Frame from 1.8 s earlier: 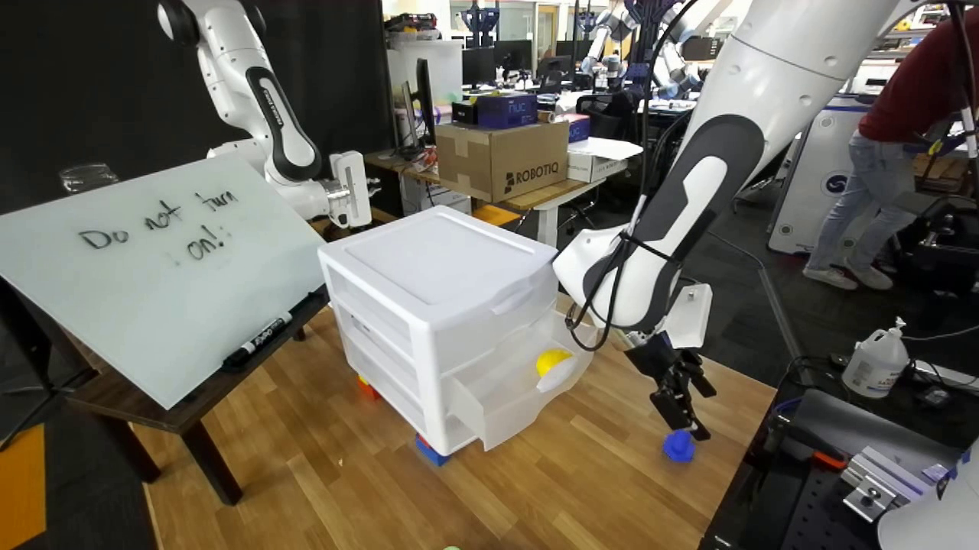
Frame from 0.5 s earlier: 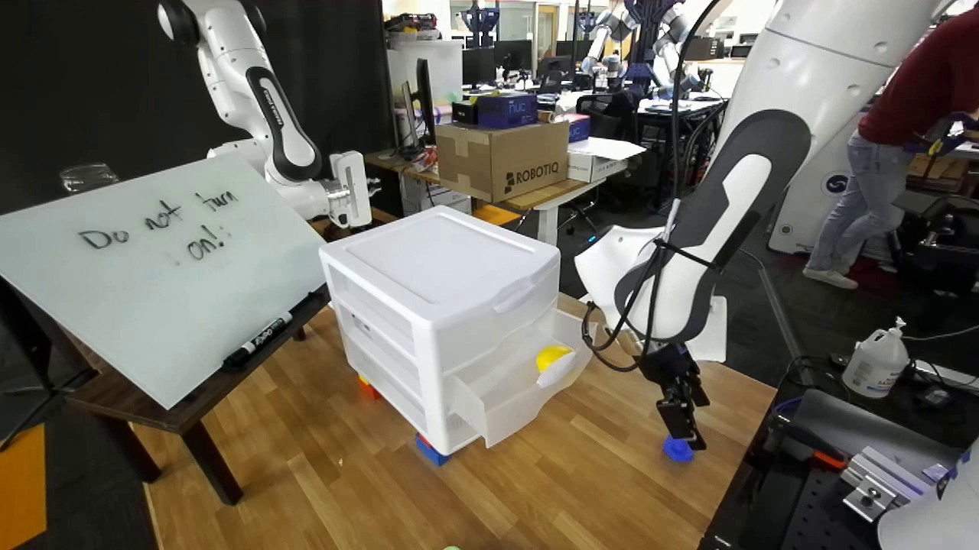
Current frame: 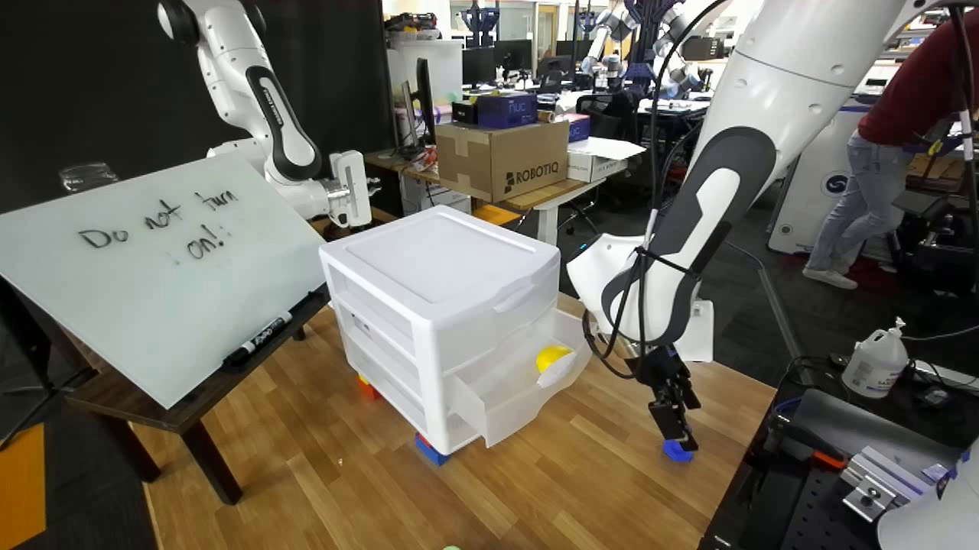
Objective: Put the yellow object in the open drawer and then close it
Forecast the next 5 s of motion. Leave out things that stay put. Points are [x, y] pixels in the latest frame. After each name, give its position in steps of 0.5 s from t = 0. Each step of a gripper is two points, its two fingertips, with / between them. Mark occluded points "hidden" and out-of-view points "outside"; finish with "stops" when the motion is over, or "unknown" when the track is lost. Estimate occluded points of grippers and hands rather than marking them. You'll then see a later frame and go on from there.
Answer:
translucent white plastic drawer: [489, 368] [487, 365] [484, 364] [479, 361] [479, 361] [479, 361] [478, 360] [477, 359] [476, 357] [472, 355] [464, 349]
blue plastic toy: [678, 449] [678, 449] [678, 449] [676, 444] [676, 442] [696, 452] [686, 461] [673, 471] [661, 481] [633, 485] [623, 476]
gripper: [693, 408]/[691, 446] [692, 409]/[691, 447] [695, 419]/[696, 445] [695, 425]/[696, 435] [695, 423]/[696, 432] [715, 431]/[716, 441] [735, 448]/[737, 460] [730, 456]/[732, 470] [681, 458]/[683, 473] [644, 463]/[648, 479] [633, 450]/[636, 465]

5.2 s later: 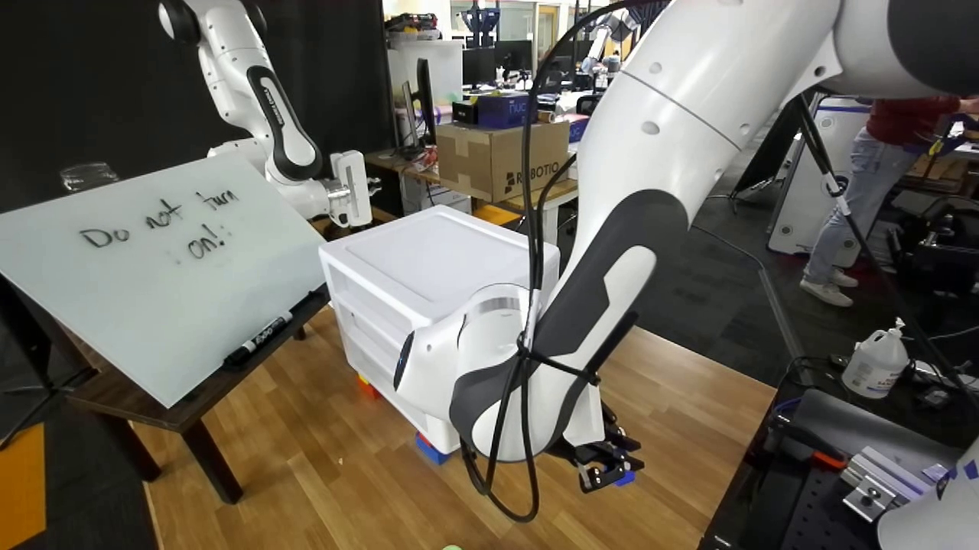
blue plastic toy: [621, 474] [621, 474] [620, 474] [591, 488] [536, 527] hidden hidden hidden hidden hidden hidden
gripper: [633, 449]/[636, 465] [634, 449]/[637, 464] [634, 449]/[637, 464] [611, 460]/[614, 476] [555, 496]/[561, 514] [530, 485]/[537, 501] [510, 497]/[519, 513] [497, 528]/[509, 544] [479, 512]/[491, 528] [470, 507]/[482, 522] [471, 506]/[482, 522]

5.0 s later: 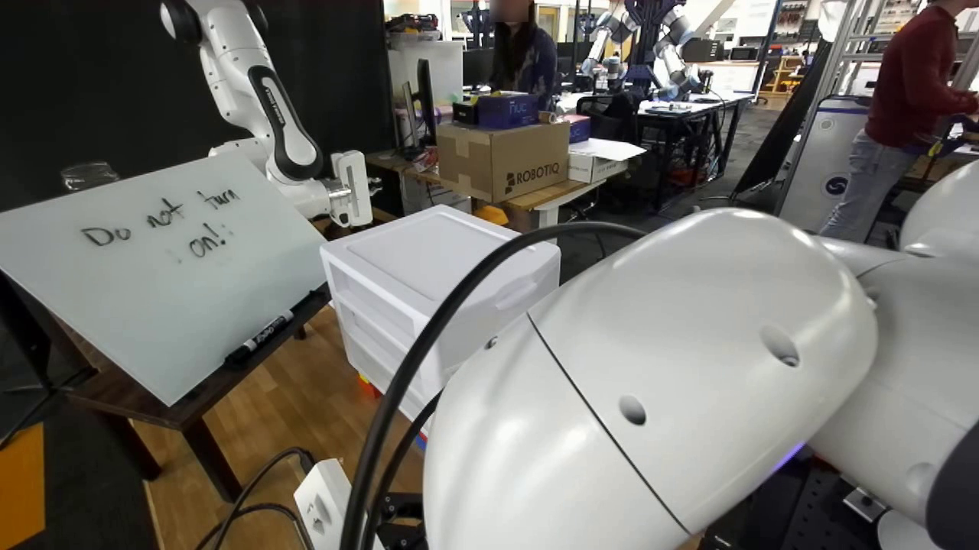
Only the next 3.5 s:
gripper: [471, 506]/[482, 522] [464, 516]/[476, 532] outside outside outside outside outside outside

